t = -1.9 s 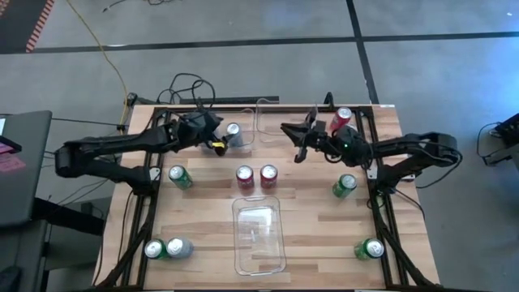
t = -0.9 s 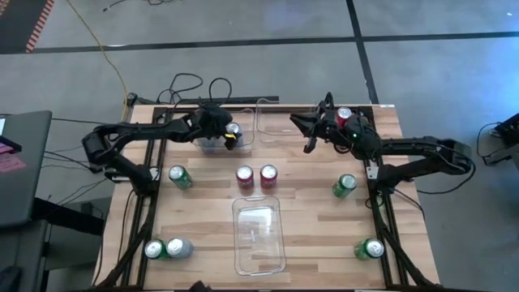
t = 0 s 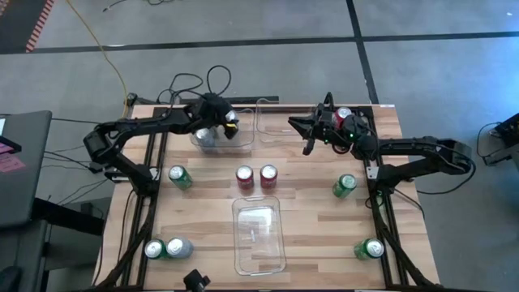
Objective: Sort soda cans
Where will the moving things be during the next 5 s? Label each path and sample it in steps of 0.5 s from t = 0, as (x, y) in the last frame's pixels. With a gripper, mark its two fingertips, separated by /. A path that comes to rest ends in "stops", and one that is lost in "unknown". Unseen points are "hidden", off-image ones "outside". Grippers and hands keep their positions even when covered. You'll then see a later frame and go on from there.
silver soda can: (180, 248) (180, 248) (180, 248) (180, 248) (180, 248) (180, 248) (180, 248) (180, 248) (180, 247) (181, 244) (189, 225)
robot's left gripper: (229, 109)/(238, 120) (225, 111)/(234, 121) (223, 109)/(234, 122) (215, 107)/(226, 121) (206, 142)/(214, 158) (197, 177)/(199, 195) (190, 203)/(191, 221) (181, 229)/(181, 248) (174, 240)/(179, 258) (174, 239)/(179, 258) (182, 219)/(186, 235)

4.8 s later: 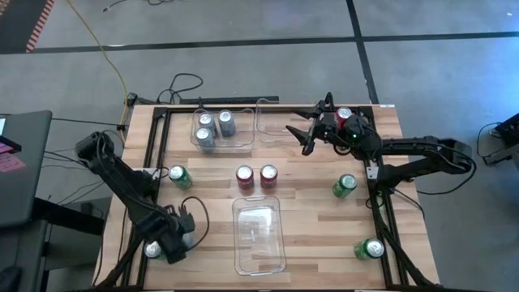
silver soda can: (182, 242) (199, 201) (214, 160) (223, 134) hidden hidden hidden hidden (230, 134) stops
robot's left gripper: (178, 229)/(182, 246) (190, 201)/(194, 218) (206, 151)/(215, 166) (212, 126)/(223, 138) (218, 128)/(228, 139) (221, 130)/(230, 142) (221, 130)/(230, 141) (221, 130)/(230, 142) (219, 129)/(229, 143) (215, 125)/(224, 140) (217, 126)/(226, 140)

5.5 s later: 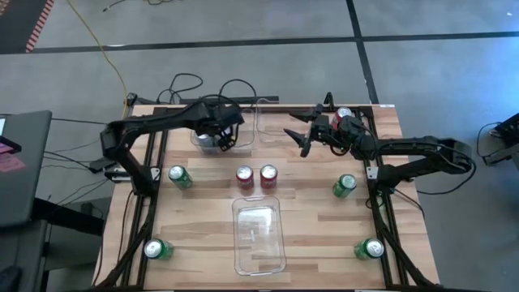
red soda can: (268, 177) (268, 177) (268, 177) (268, 177) (268, 177) (268, 177) (268, 175) (268, 174) (274, 144) (279, 114) (275, 115)
robot's left gripper: (215, 120)/(225, 135) (201, 108)/(213, 123) (181, 91)/(197, 104) (214, 106)/(225, 123) (231, 133)/(237, 154) (232, 136)/(238, 156) (232, 136)/(239, 156) (230, 133)/(238, 152) (225, 128)/(233, 148) stops
robot's right gripper: (284, 129)/(290, 113) (285, 124)/(293, 110) (286, 123)/(293, 110) (279, 145)/(281, 131) (278, 178)/(278, 162) (270, 180)/(273, 165) (264, 182)/(269, 164) (261, 177)/(266, 165) (268, 151)/(274, 139) (271, 112)/(281, 103) (265, 112)/(274, 105)

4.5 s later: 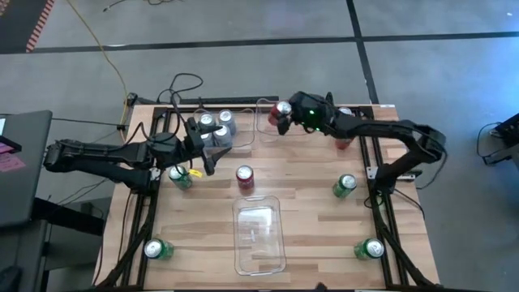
red soda can: (341, 120) (341, 120) (341, 120) (341, 120) (341, 120) (341, 120) (341, 120) (340, 122) (333, 127) (324, 138) (318, 151)
robot's right gripper: (271, 112)/(281, 103) (265, 112)/(274, 105) (263, 113)/(273, 105) (261, 113)/(274, 104) (263, 112)/(275, 100) (309, 118)/(325, 110) (331, 114)/(349, 109) (334, 118)/(352, 114) (330, 122)/(347, 117) (317, 134)/(330, 126) (312, 147)/(324, 138)

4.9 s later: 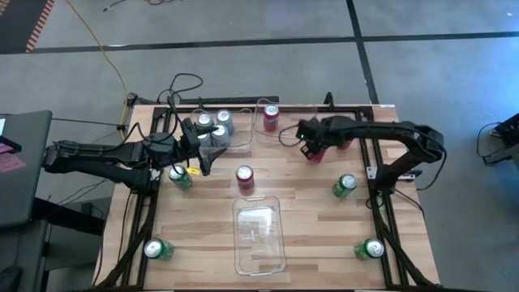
red soda can: (318, 150) (317, 152) (315, 155) (314, 156) (312, 157) (310, 157) (307, 157) (304, 156) (302, 155) (299, 155) (287, 150)
robot's right gripper: (313, 145)/(326, 135) (312, 159)/(324, 149) (306, 158)/(318, 146) (316, 154)/(327, 143) (312, 160)/(322, 149) (307, 160)/(317, 149) (301, 161)/(311, 150) (297, 160)/(308, 148) (296, 161)/(308, 149) (296, 161)/(306, 150) (283, 152)/(291, 141)

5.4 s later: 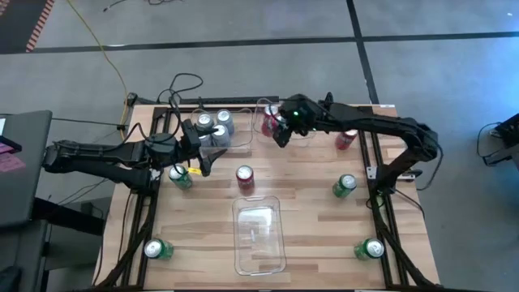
robot's right gripper: (272, 129)/(281, 118) (266, 130)/(276, 121) (267, 133)/(276, 124) (265, 134)/(278, 123) (266, 137)/(278, 125) (285, 138)/(297, 122) (319, 136)/(334, 122) (339, 143)/(356, 132) (340, 139)/(357, 132) (341, 138)/(358, 132) (334, 134)/(350, 129)

